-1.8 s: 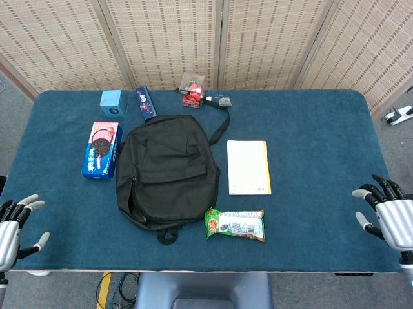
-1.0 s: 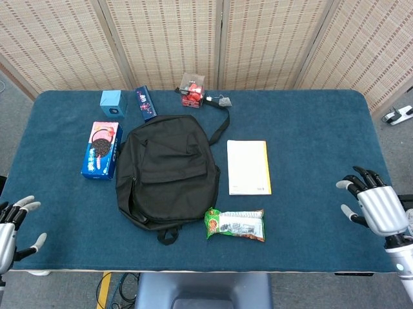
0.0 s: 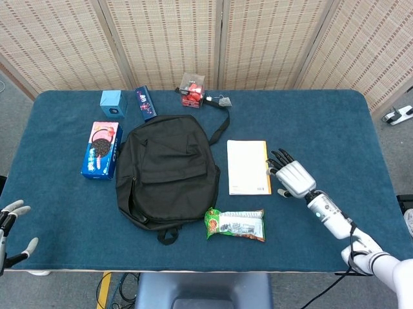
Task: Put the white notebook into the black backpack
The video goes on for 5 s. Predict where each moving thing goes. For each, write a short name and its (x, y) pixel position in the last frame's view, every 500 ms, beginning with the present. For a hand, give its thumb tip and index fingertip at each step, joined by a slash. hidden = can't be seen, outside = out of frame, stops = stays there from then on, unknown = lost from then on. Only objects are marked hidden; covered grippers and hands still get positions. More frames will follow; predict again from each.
white notebook: (248, 167) (248, 167) (248, 167) (247, 166) (243, 164) (241, 161) (236, 158) (235, 156) (236, 155) (256, 152) (281, 143)
left hand: (36, 239)/(30, 208) (36, 239)/(30, 208) (38, 239)/(32, 209) (39, 239)/(33, 209) (38, 239)/(32, 209) (38, 239)/(32, 209) (39, 238)/(33, 208) (40, 238)/(34, 208) (40, 236)/(35, 205) (61, 218)/(61, 187) (98, 209)/(107, 180)
right hand: (279, 191)/(268, 172) (272, 191)/(258, 172) (272, 192)/(259, 172) (269, 192)/(255, 173) (263, 190)/(248, 171) (258, 187)/(244, 169) (251, 180)/(239, 166) (246, 176)/(240, 165) (251, 174)/(247, 165) (273, 157)/(270, 148) (301, 145)/(299, 135)

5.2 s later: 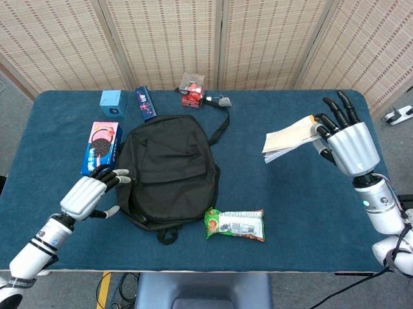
white notebook: (292, 138) (297, 139) (300, 141) (302, 142) (303, 142) (298, 144) (271, 159) (227, 184) (193, 197) (179, 195) (183, 201)
left hand: (118, 208)/(130, 180) (146, 218)/(163, 192) (153, 222)/(170, 196) (158, 215)/(169, 194) (159, 201)/(161, 191) (158, 192)/(158, 184) (152, 172)/(151, 164) (149, 156)/(146, 146) (150, 147)/(147, 136) (148, 142)/(144, 131) (144, 142)/(140, 131)
right hand: (314, 141)/(312, 131) (322, 145)/(321, 135) (324, 147)/(323, 137) (326, 148)/(325, 138) (327, 147)/(326, 138) (322, 149)/(321, 140) (298, 164)/(295, 154) (254, 187)/(249, 177) (214, 194)/(209, 185) (194, 191)/(190, 183) (203, 206)/(196, 197)

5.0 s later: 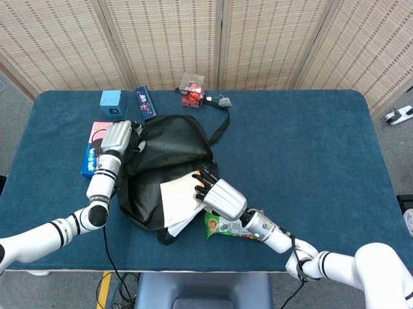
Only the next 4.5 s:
white notebook: (183, 201) (176, 190) (172, 184) (171, 181) (173, 183) (174, 184) (174, 184) hidden hidden hidden
left hand: (144, 142)/(140, 131) (143, 143)/(138, 133) (138, 142)/(134, 131) (136, 143)/(131, 131) (136, 149)/(132, 137) (139, 167)/(139, 145) (121, 181)/(124, 150) (78, 185)/(74, 152) (44, 203)/(36, 171) (29, 220)/(17, 188)
right hand: (203, 206)/(196, 197) (195, 196)/(188, 187) (192, 188)/(185, 178) (191, 186)/(183, 175) (197, 187)/(186, 175) (228, 185)/(215, 166) (283, 184)/(270, 159) (326, 187)/(323, 167) (351, 205)/(352, 187) (355, 213)/(356, 195)

